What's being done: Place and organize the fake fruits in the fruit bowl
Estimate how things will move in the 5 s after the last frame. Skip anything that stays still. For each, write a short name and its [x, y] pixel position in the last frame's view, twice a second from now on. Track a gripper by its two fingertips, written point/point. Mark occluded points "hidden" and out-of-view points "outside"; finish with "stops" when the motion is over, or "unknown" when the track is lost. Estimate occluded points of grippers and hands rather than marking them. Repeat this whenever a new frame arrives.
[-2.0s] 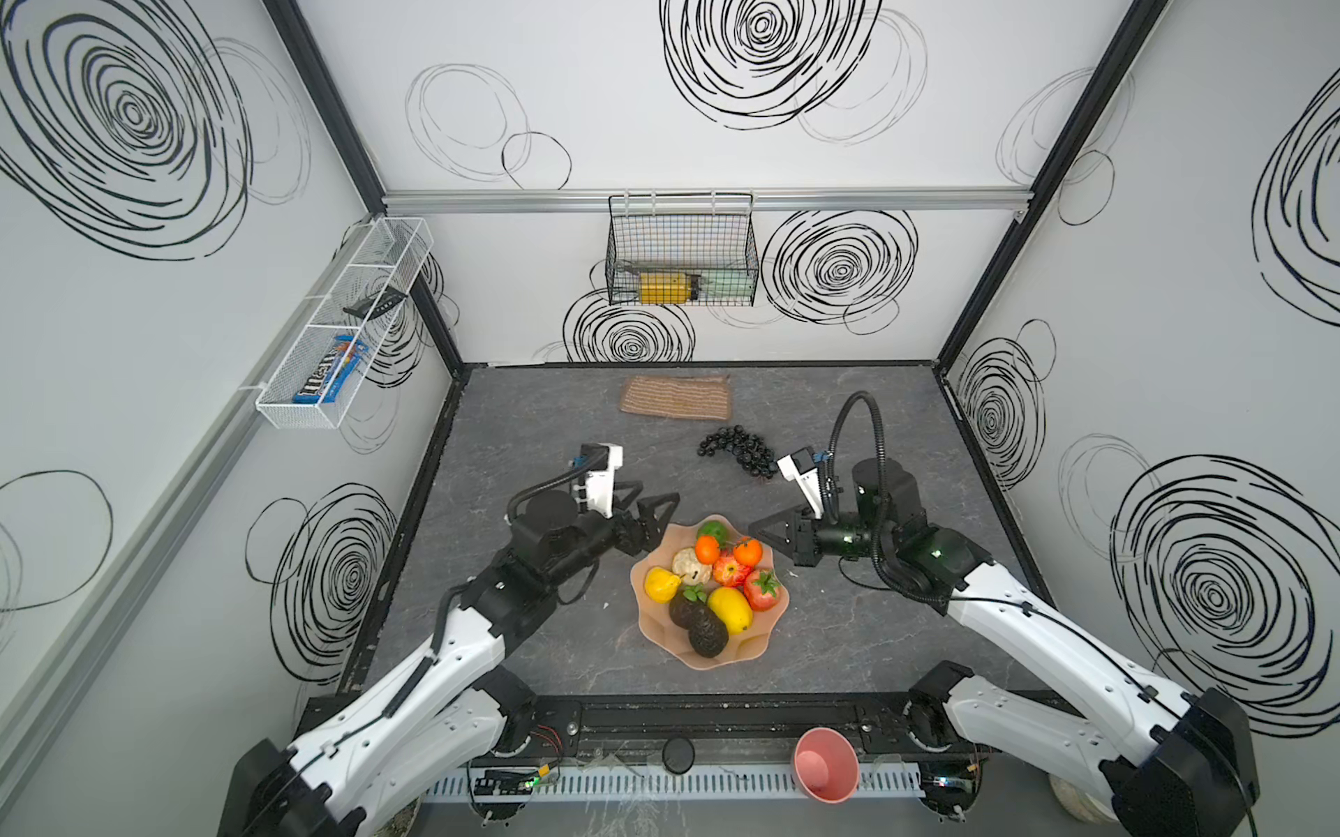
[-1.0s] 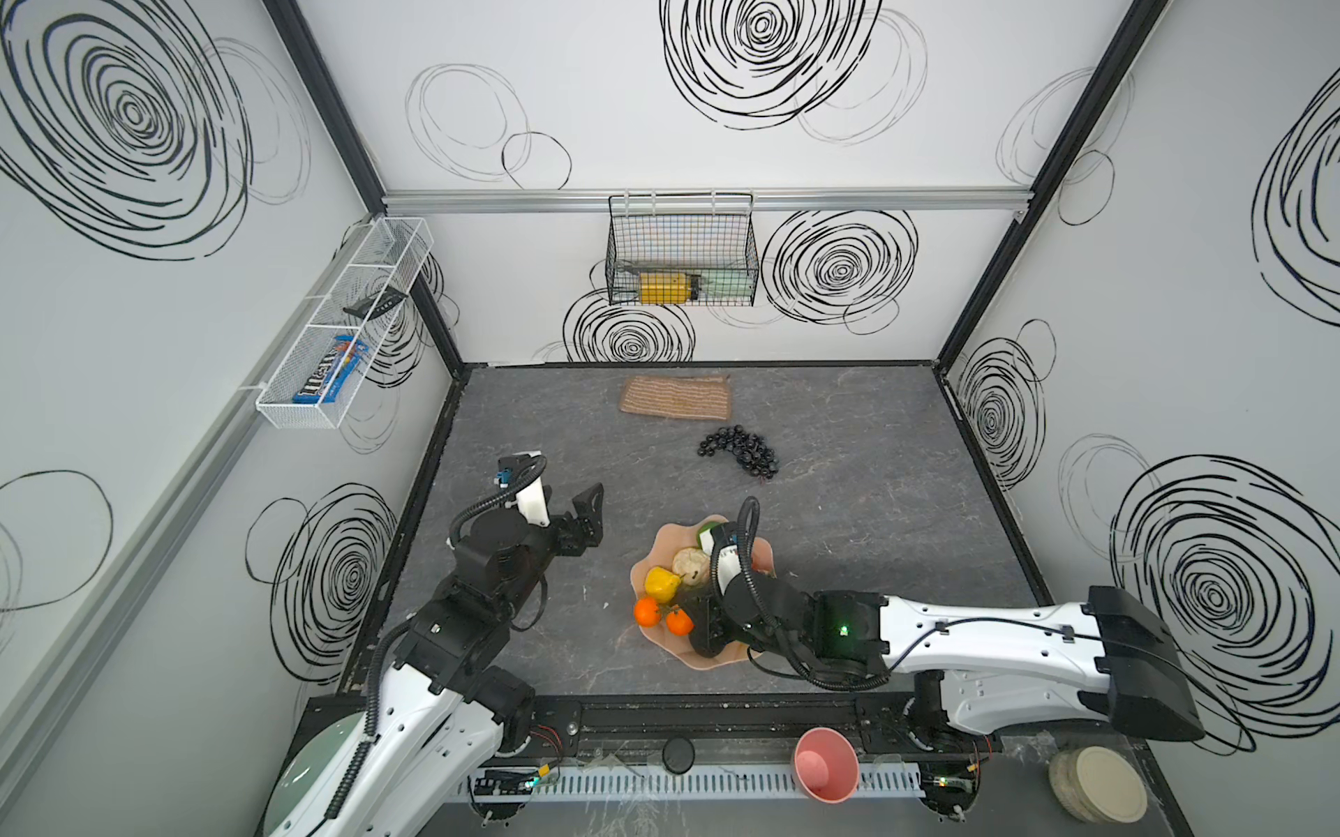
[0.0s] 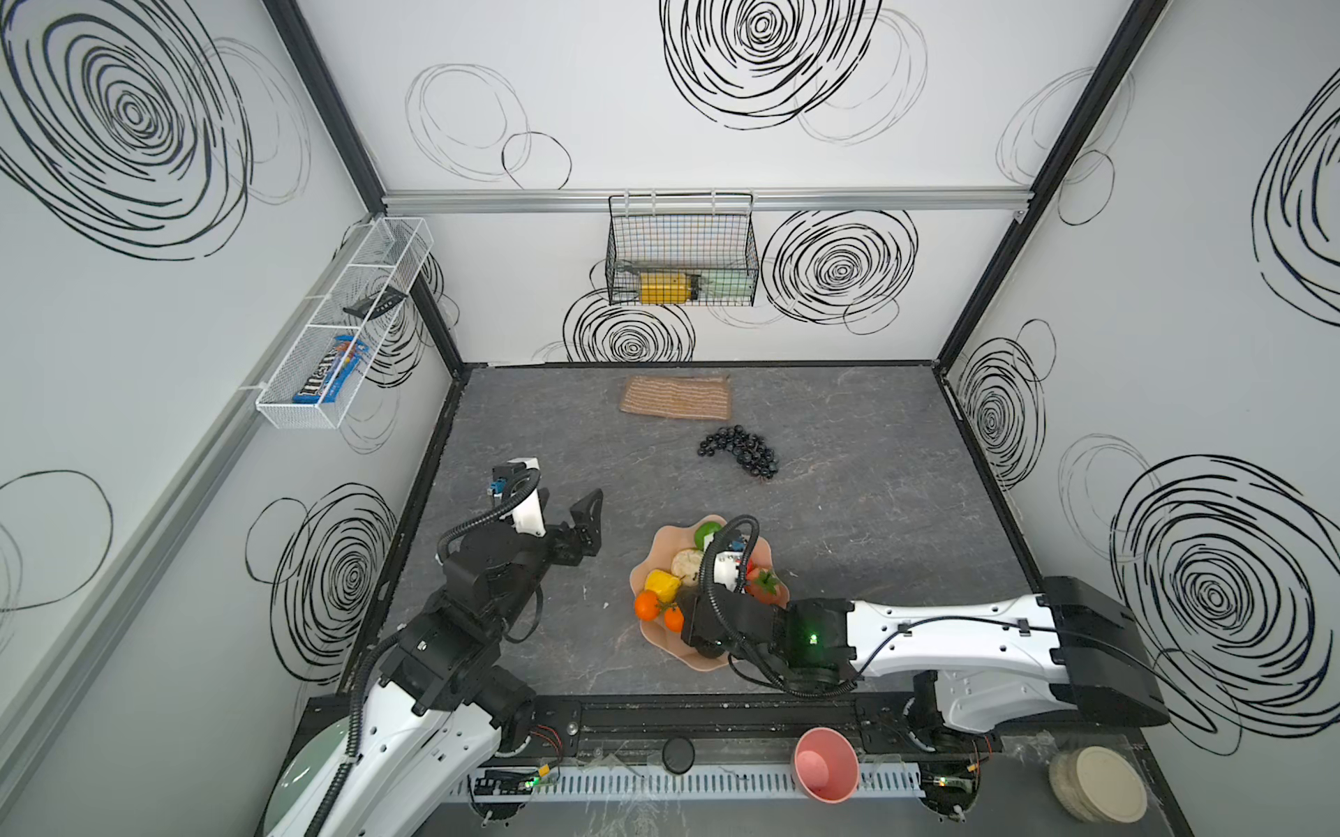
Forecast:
robot's left gripper: [549, 491]/[600, 492] [548, 491]/[600, 492] [549, 491]/[600, 492] [603, 503]/[646, 507] [625, 501]/[665, 503] stops
robot's right gripper: [677, 597]/[681, 597] [671, 608]/[680, 609] [666, 611]/[687, 609] [741, 531]/[768, 527] [783, 491]/[804, 494] [763, 494]/[774, 496] [758, 476]/[766, 477] [759, 465]/[770, 466] [766, 458]/[781, 459] [775, 454]/[778, 455] [787, 448]/[787, 448]

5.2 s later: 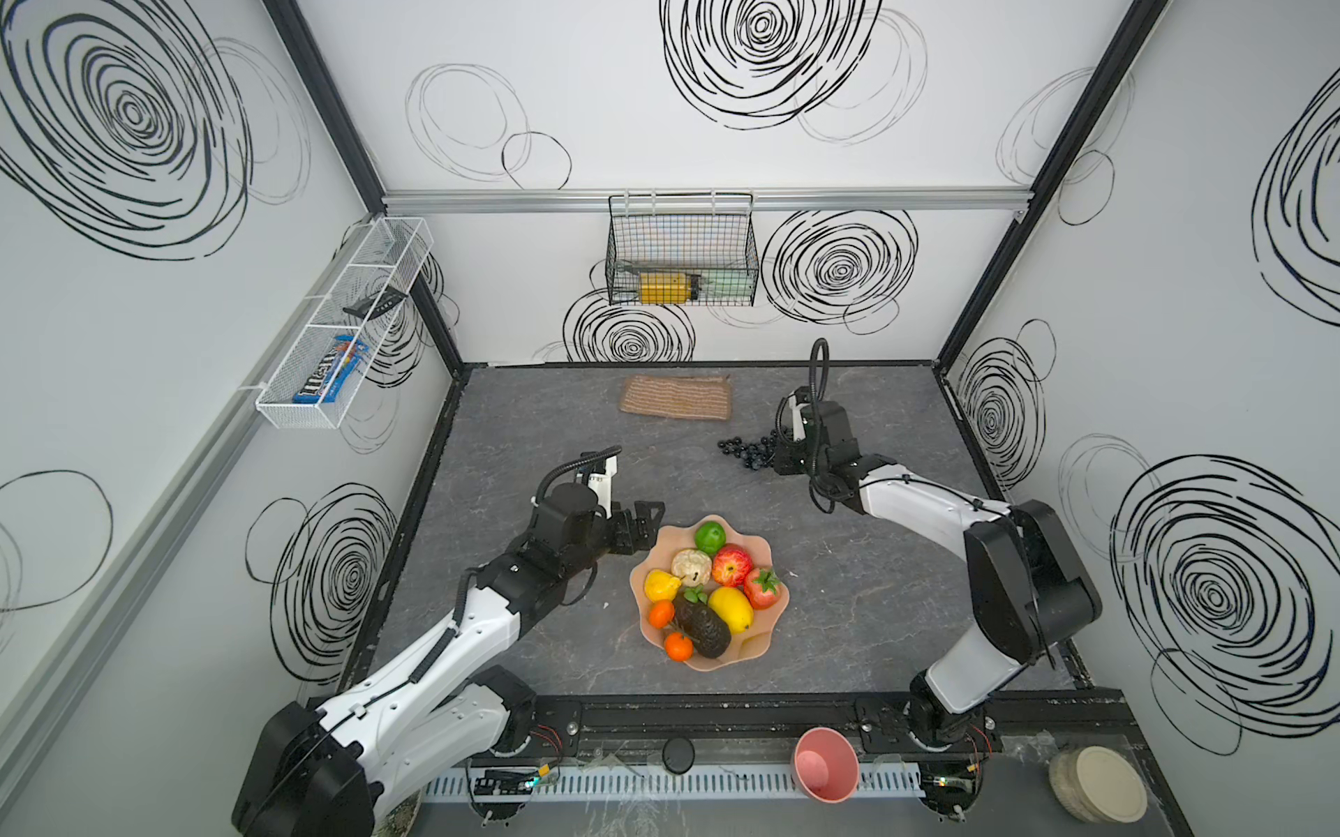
bunch of dark grapes: [756, 450] [758, 454] [742, 462] [697, 492] [664, 526] [667, 529] stops
robot's left gripper: [621, 506]/[663, 507] [612, 492]/[655, 494] [581, 483]/[628, 485] [571, 484]/[620, 484] stops
robot's right gripper: [782, 442]/[783, 442] [775, 434]/[775, 434] [748, 443]/[748, 442] [708, 471]/[708, 471] [675, 512]/[676, 512] [668, 530]/[668, 529] [685, 518]/[686, 518] [688, 521]/[688, 520] [699, 530]/[699, 530] [690, 537]/[690, 537] [702, 547]/[702, 547]

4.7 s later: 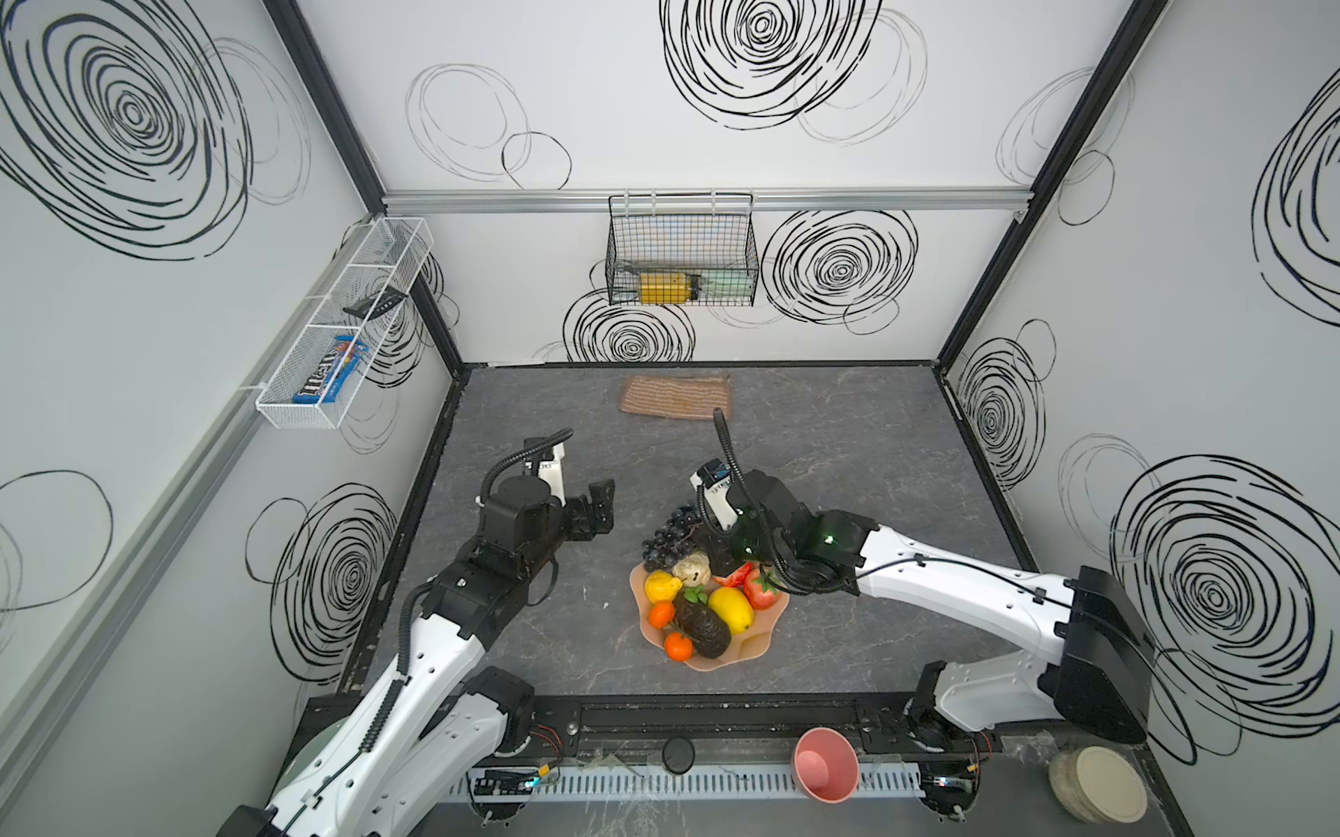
robot's left gripper: [560, 485]/[611, 483] [561, 485]/[611, 483] [561, 485]/[611, 483] [561, 485]/[611, 483] [573, 485]/[621, 484] [646, 479]/[696, 488] [653, 495]/[700, 509] [666, 510]/[700, 521] [677, 508]/[696, 514] stops
robot's right gripper: [695, 537]/[695, 537] [699, 548]/[699, 548] [698, 545]/[702, 543] [697, 539]/[708, 534] [707, 519]/[726, 512] [751, 513]/[779, 507] [779, 527]/[812, 518] stops

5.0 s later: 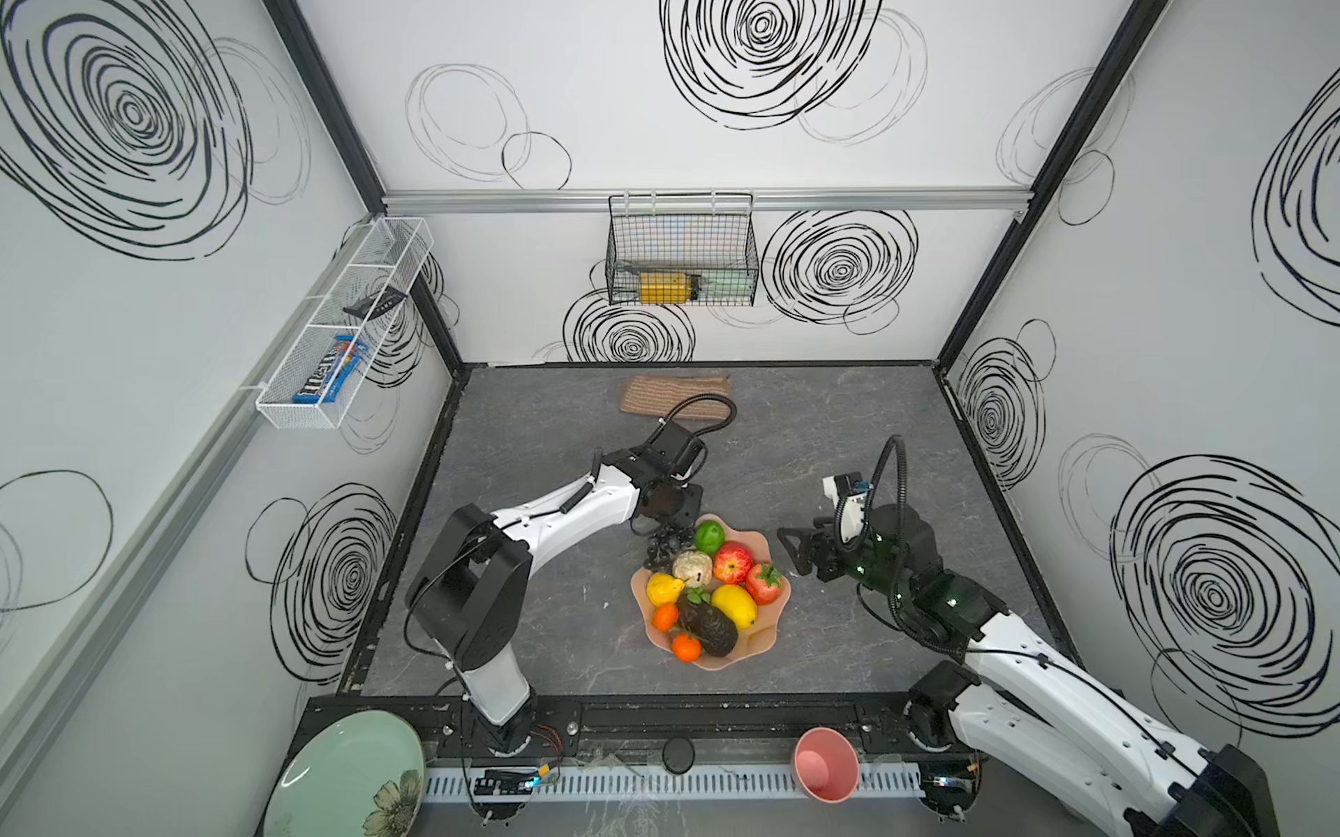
bunch of dark grapes: [670, 538] [670, 538] [666, 543] [664, 546] [664, 546] [669, 538] [687, 546] [683, 552] [660, 567] stops
robot's left gripper: [673, 506]/[695, 511] [664, 508]/[699, 516] [665, 521]/[688, 526] [670, 516]/[682, 518] [673, 515]/[677, 515] [676, 503]/[678, 504] [693, 523]/[696, 524] [685, 531]/[688, 533] [666, 549]/[673, 552] [660, 543]/[679, 550] [643, 518]/[681, 528]

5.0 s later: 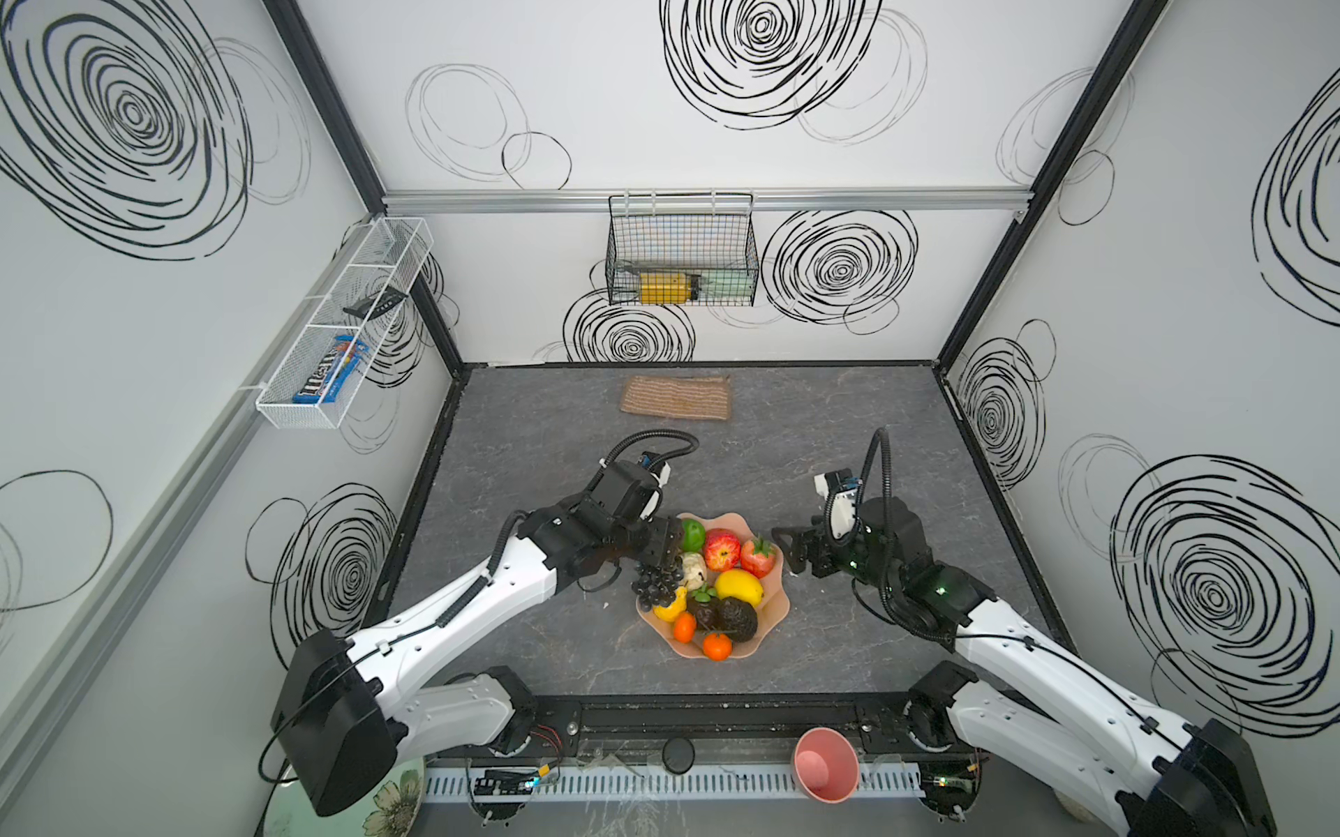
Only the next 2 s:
robot's left gripper: [645, 523]/[681, 533] [551, 474]/[603, 461] [503, 486]/[554, 467] [507, 475]/[557, 466] [511, 493]/[561, 486]
robot's right gripper: [774, 531]/[811, 520] [830, 470]/[880, 472] [855, 469]/[906, 479] [851, 481]/[901, 483] [867, 473]/[916, 478]

